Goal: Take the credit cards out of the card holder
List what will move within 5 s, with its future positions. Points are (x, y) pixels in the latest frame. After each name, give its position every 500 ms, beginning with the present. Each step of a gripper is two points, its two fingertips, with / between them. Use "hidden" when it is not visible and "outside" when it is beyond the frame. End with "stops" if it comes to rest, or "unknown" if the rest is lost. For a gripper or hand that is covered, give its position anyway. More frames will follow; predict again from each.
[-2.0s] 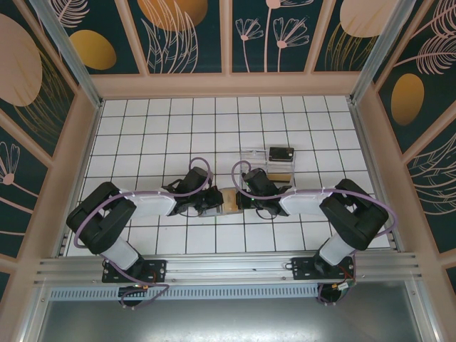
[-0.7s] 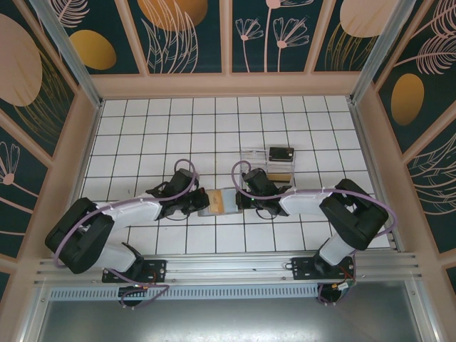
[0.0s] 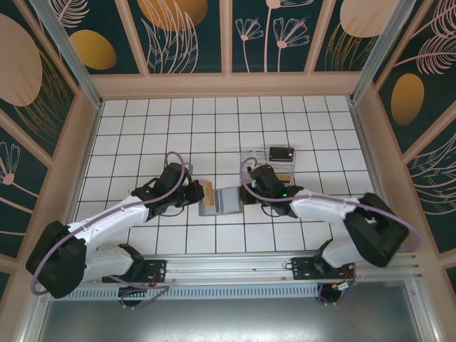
gold credit card: (206, 193) (221, 179) (231, 172) (232, 174) (233, 176) (240, 170) hidden hidden hidden hidden hidden
robot's left gripper: (202, 192)/(203, 192) (218, 175)/(218, 175) (224, 170)/(224, 170) (225, 173)/(225, 173) (225, 175)/(225, 175) (216, 175)/(230, 174) (202, 165)/(218, 167) (196, 171)/(212, 174) (191, 170)/(208, 172) stops
robot's right gripper: (241, 191)/(245, 191) (254, 171)/(257, 172) (243, 175)/(244, 175) (239, 177)/(241, 177) (239, 175)/(239, 175) (245, 173)/(245, 173) (247, 165)/(247, 165) (270, 176)/(270, 176) (283, 178)/(283, 177) stops

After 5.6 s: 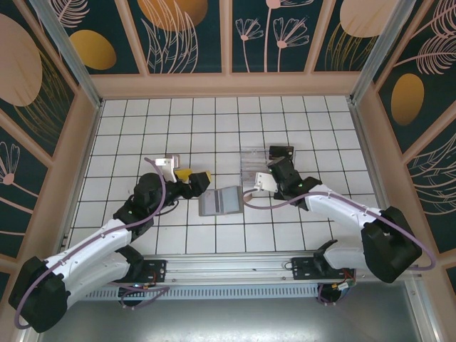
robot's left gripper: (192, 171)/(209, 173) (192, 171)/(209, 173) (193, 171)/(210, 173) (193, 171)/(210, 173) (193, 172)/(210, 174) (193, 172)/(210, 174) (193, 172)/(210, 174) (193, 175)/(211, 176) (198, 184)/(210, 183) (202, 199)/(212, 196) (203, 201)/(213, 198)
robot's right gripper: (281, 180)/(281, 179) (281, 183)/(281, 177) (283, 175)/(285, 166) (281, 172)/(285, 160) (278, 183)/(284, 167) (280, 177)/(285, 164) (281, 173)/(286, 160) (265, 169)/(273, 161) (239, 185)/(247, 181) (239, 198)/(245, 196) (237, 198)/(244, 196)

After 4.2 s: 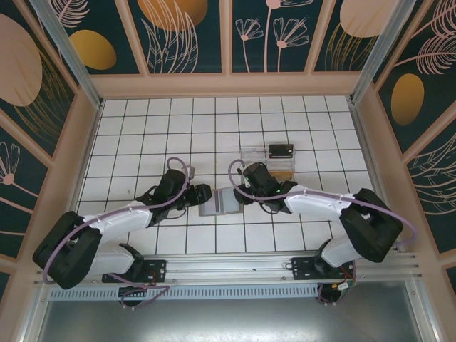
robot's left gripper: (201, 193)/(211, 191) (202, 201)/(212, 198) (203, 201)/(213, 198) (202, 201)/(212, 198) (207, 201)/(217, 198) (212, 197)/(222, 195) (224, 192)/(233, 190) (224, 190)/(233, 188) (219, 194)/(224, 192) (217, 198)/(222, 197) (218, 199)/(222, 198)
robot's right gripper: (237, 191)/(244, 189) (238, 198)/(244, 196) (237, 198)/(243, 196) (236, 198)/(242, 195) (236, 198)/(242, 195) (236, 198)/(242, 195) (235, 197)/(241, 195) (239, 196)/(245, 194) (238, 191)/(242, 190) (236, 197)/(238, 196) (235, 197)/(236, 196)

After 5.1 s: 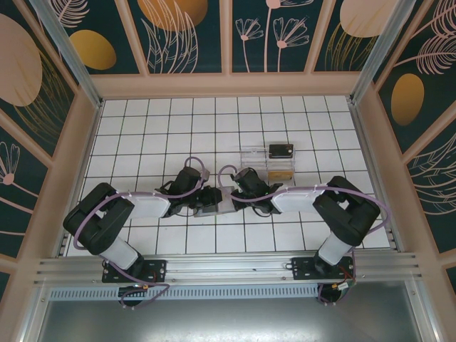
pale pink credit card: (226, 199) (224, 200) (223, 200) (223, 200) (222, 200) (222, 200) (217, 201) stops
robot's left gripper: (218, 199)/(222, 198) (213, 200)/(219, 199) (213, 200)/(218, 199) (213, 201)/(218, 199) (214, 201)/(216, 200) (214, 201)/(214, 201) (210, 201)/(210, 201) stops

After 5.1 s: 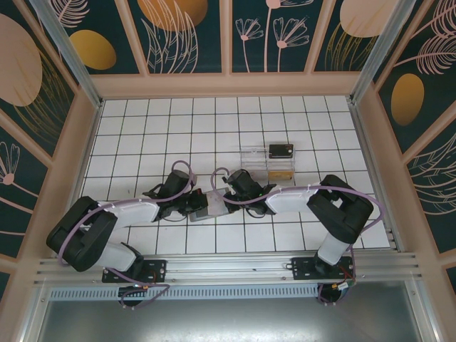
pale pink credit card: (214, 203) (209, 204) (202, 205) (201, 209) stops
robot's left gripper: (207, 203)/(207, 203) (200, 204)/(201, 204) (194, 207)/(195, 206) (188, 206)/(188, 206) (192, 201)/(196, 199) (192, 208)/(197, 206) (192, 210)/(197, 208) (195, 210)/(196, 209) (194, 208)/(194, 208) (191, 212)/(196, 210) (190, 213)/(196, 211)
robot's right gripper: (227, 199)/(228, 198) (227, 199)/(228, 198) (227, 199)/(228, 199) (227, 199)/(229, 198) (224, 194)/(228, 193) (210, 206)/(212, 205) (209, 208)/(209, 207) (209, 207)/(209, 207) (210, 206)/(211, 205) (210, 206)/(212, 205) (205, 206)/(206, 205)

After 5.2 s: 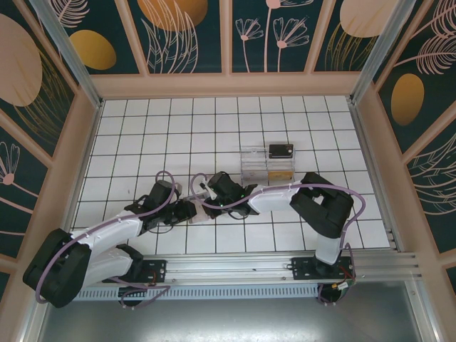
pale pink credit card: (199, 211) (199, 210) (197, 210) (193, 204) (202, 181) (219, 167) (223, 170) (224, 172) (231, 173) (242, 171) hidden
robot's left gripper: (190, 214)/(196, 211) (190, 214)/(195, 212) (191, 212)/(192, 212) (190, 207)/(190, 206) (196, 184)/(197, 184) (213, 171)/(214, 171) (216, 172)/(216, 172) (215, 174)/(216, 174) (200, 172)/(215, 170) (171, 168)/(191, 163) (170, 169)/(188, 167)
robot's right gripper: (205, 207)/(207, 206) (203, 206)/(205, 205) (203, 206)/(205, 205) (207, 202)/(210, 200) (221, 178)/(227, 176) (229, 173)/(233, 173) (227, 172)/(229, 171) (229, 171)/(229, 171) (234, 172)/(235, 172) (243, 174)/(243, 173) (255, 182)/(255, 182)

